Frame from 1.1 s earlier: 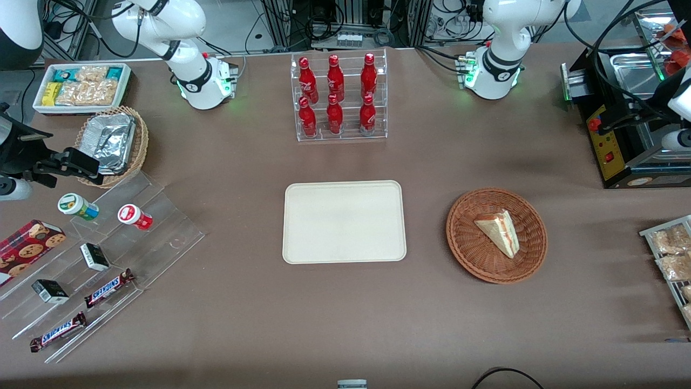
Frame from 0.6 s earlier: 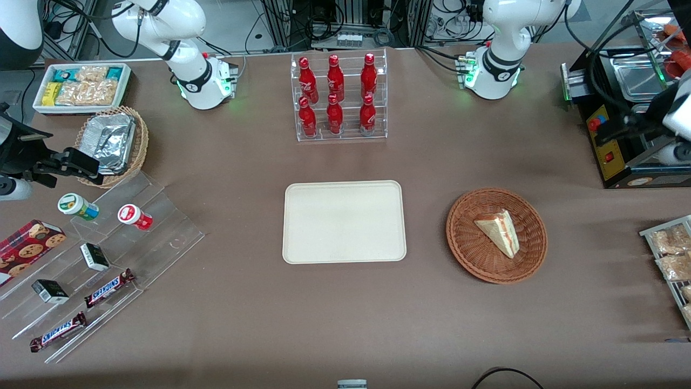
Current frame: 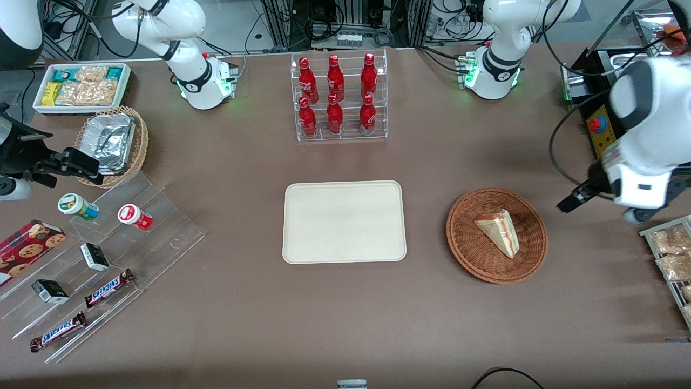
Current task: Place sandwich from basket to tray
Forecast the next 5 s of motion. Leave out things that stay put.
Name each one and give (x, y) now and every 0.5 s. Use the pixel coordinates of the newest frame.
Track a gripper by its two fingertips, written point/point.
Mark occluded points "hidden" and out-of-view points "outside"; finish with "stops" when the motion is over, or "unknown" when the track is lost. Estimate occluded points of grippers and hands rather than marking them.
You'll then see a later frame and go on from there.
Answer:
triangular sandwich: (499, 232) (499, 232) (499, 232) (499, 232) (499, 232) (494, 225) (444, 217) (372, 218) (346, 226) (344, 223) (342, 220)
gripper: (560, 209)/(586, 188) (517, 225)/(538, 203) (502, 234)/(521, 213) (495, 235)/(514, 215) (493, 231)/(504, 219) (503, 219)/(509, 214) (439, 198)/(444, 196) (365, 198)/(370, 198) (345, 214)/(350, 213) (338, 210)/(346, 210) (347, 205)/(378, 199)

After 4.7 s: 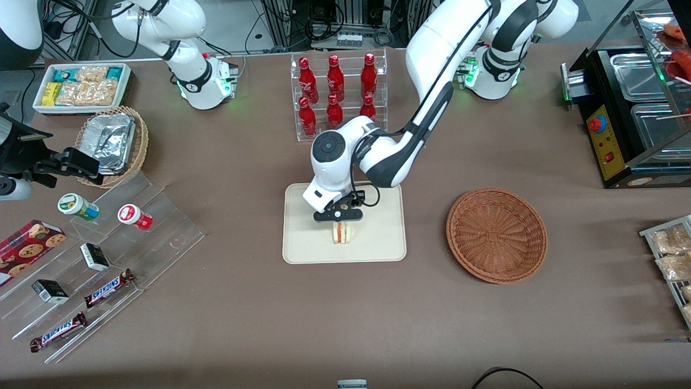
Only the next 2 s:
gripper: (333, 211)/(350, 210) (382, 203)/(418, 192) (496, 215)/(534, 198) (570, 242)/(606, 226) (589, 208)/(631, 199)

